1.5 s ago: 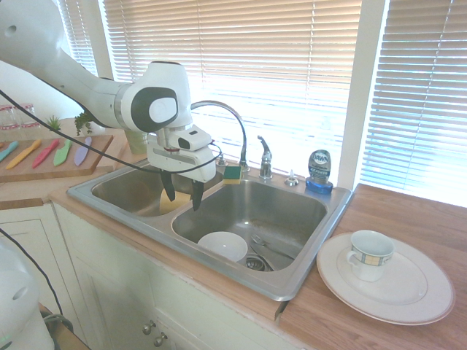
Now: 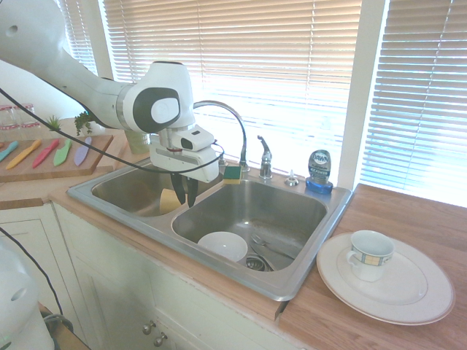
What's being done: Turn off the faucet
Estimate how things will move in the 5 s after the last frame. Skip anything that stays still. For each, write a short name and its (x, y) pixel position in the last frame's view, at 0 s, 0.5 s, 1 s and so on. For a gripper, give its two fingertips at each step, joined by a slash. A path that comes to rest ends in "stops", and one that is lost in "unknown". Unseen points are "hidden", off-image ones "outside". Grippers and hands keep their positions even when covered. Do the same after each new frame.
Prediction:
robot gripper: (182, 204)/(190, 207) (203, 188)/(205, 189) (233, 161)/(235, 161) (254, 139)/(255, 139) (260, 133)/(262, 133) (260, 138)/(263, 138) (259, 147)/(260, 147) (258, 151)/(259, 151) (245, 163)/(247, 163) (223, 188)/(225, 188) (200, 200)/(202, 200)

